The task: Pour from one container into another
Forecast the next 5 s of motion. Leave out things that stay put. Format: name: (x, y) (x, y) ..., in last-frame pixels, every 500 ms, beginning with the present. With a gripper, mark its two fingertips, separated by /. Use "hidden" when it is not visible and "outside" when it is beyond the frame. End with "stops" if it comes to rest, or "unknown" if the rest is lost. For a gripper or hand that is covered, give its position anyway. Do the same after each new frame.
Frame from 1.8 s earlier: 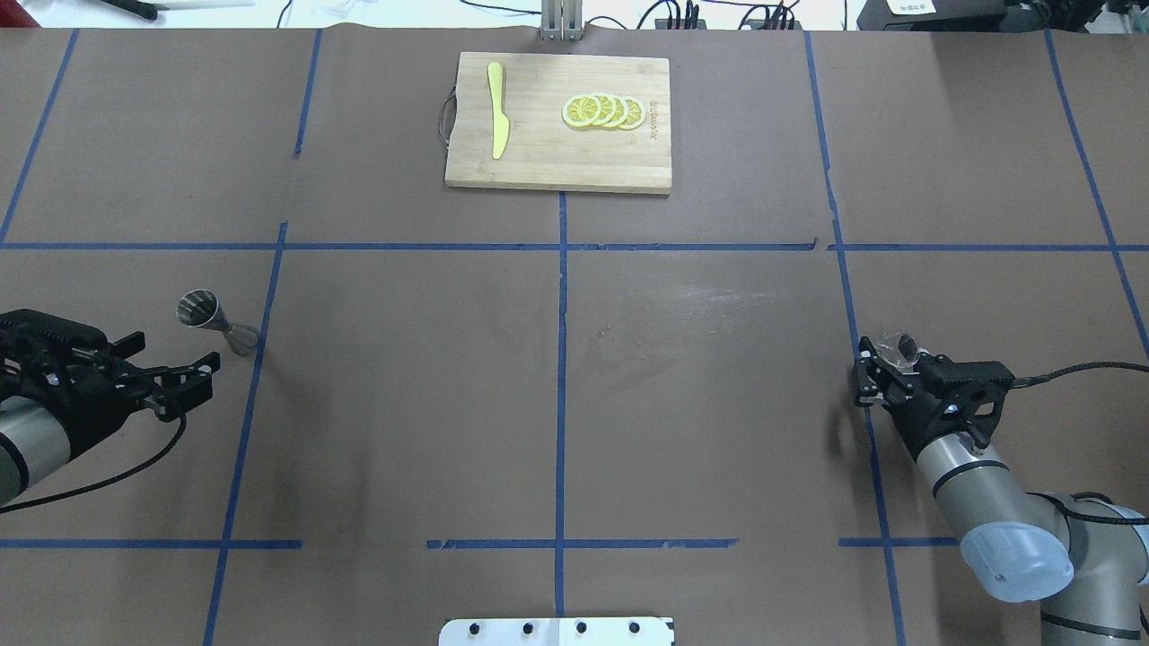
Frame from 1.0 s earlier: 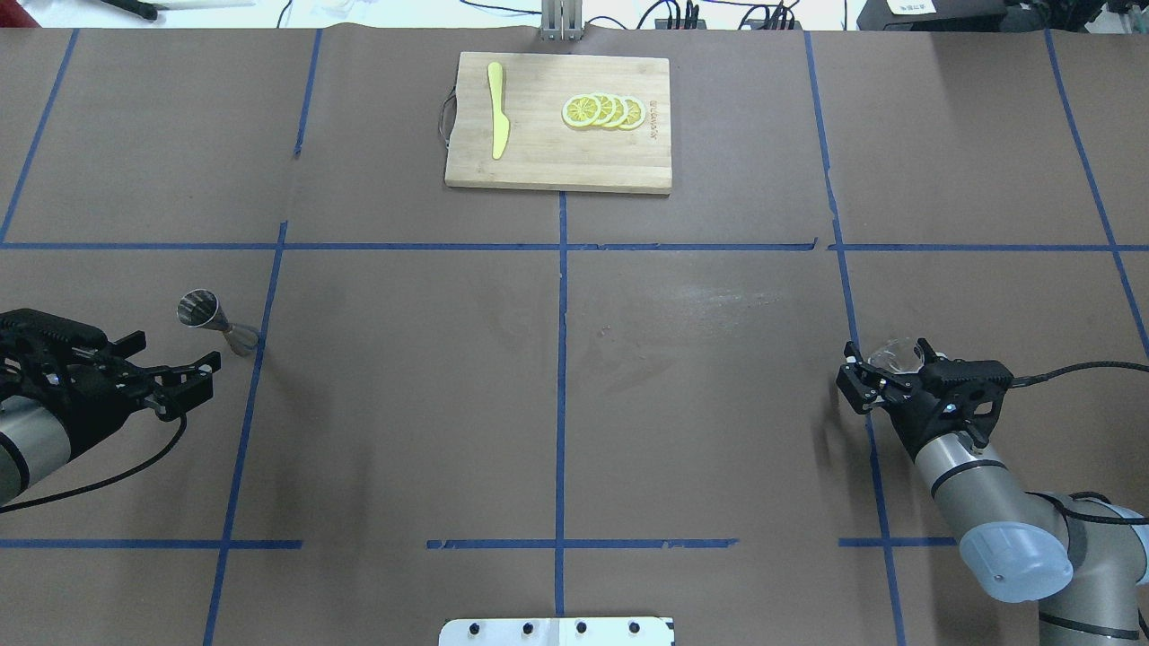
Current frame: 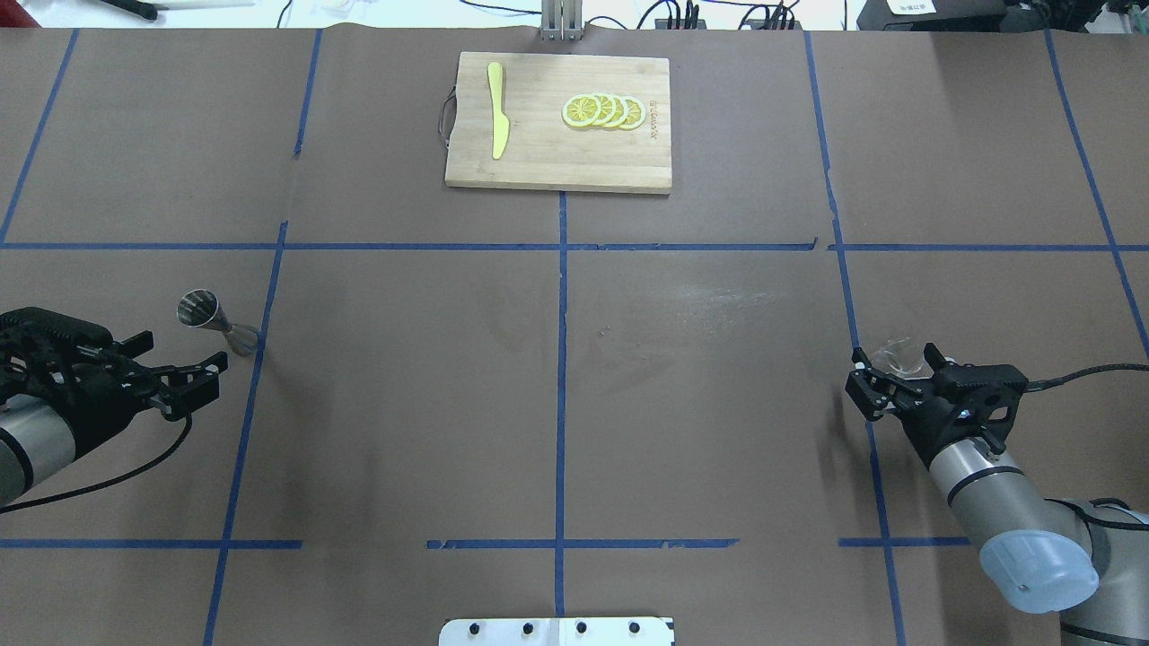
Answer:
robot's left gripper: (156, 337)/(225, 357) (157, 338)/(225, 358) (164, 347)/(230, 368) (163, 374)/(228, 397) (146, 420)/(215, 443) (110, 456)/(186, 484) (56, 440)/(141, 475) (34, 320)/(124, 366) outside/(22, 217) outside outside
robot's right gripper: (854, 349)/(920, 345) (869, 371)/(936, 364) (884, 415)/(949, 405) (907, 457)/(972, 446) (967, 473)/(1033, 468) (1041, 452)/(1114, 446) (1110, 404)/outside outside outside outside outside

